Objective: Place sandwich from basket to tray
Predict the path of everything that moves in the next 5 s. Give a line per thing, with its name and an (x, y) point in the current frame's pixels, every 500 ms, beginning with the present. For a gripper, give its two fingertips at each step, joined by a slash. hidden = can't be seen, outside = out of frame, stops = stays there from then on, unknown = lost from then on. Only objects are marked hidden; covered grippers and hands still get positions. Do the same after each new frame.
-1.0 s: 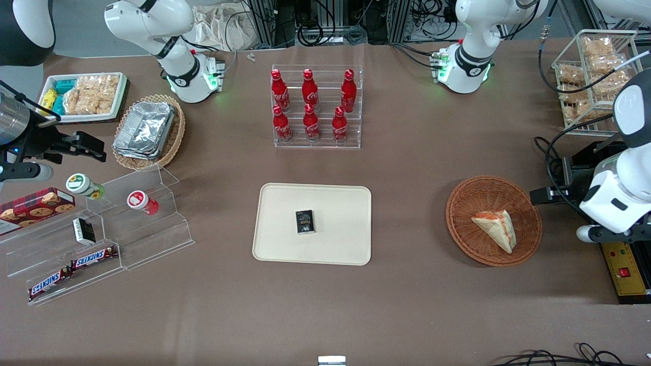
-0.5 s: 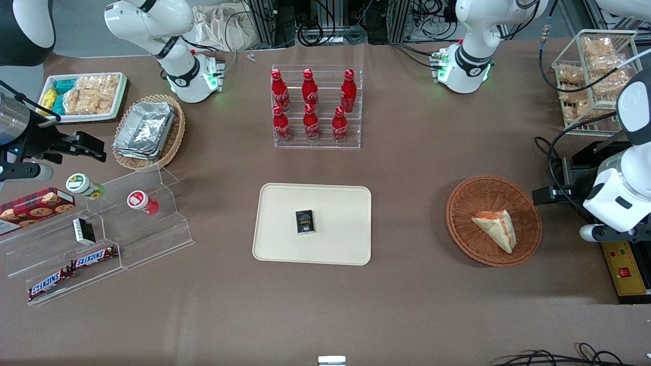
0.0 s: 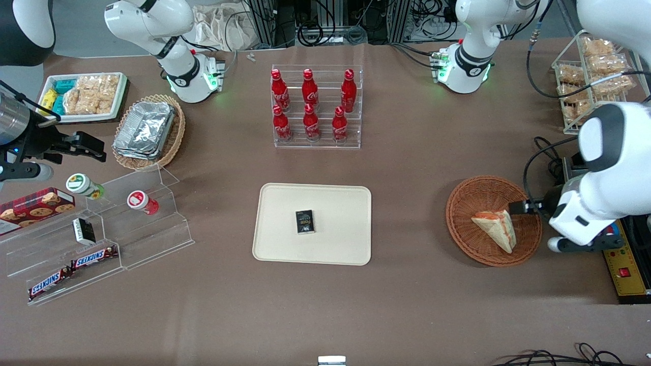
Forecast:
triangular sandwich: (495, 229) (495, 229) (495, 229) (498, 224) (505, 216) (511, 207) (484, 206) (432, 212) (379, 218) (359, 220) (359, 220)
gripper: (513, 214)/(548, 211) (493, 221)/(522, 213) (492, 225)/(517, 214) (494, 232)/(513, 220) (500, 214)/(508, 210) (517, 196)/(522, 193) (481, 192)/(486, 190) (402, 191)/(408, 191) (364, 208)/(369, 209) (359, 215)/(363, 215) (357, 213)/(382, 214)

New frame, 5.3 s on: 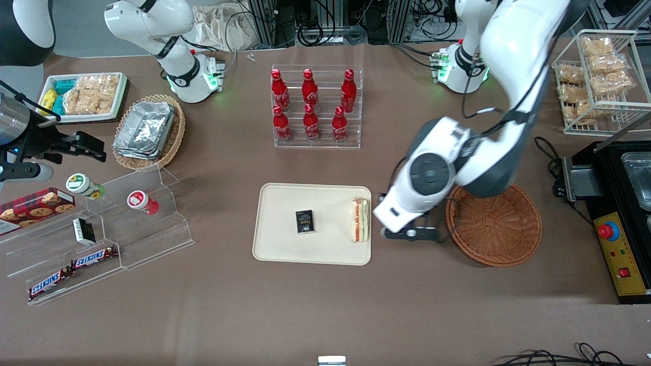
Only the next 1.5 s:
gripper: (385, 209)/(417, 210) (480, 195)/(519, 197) (534, 181)/(575, 180) (546, 178)/(588, 177)

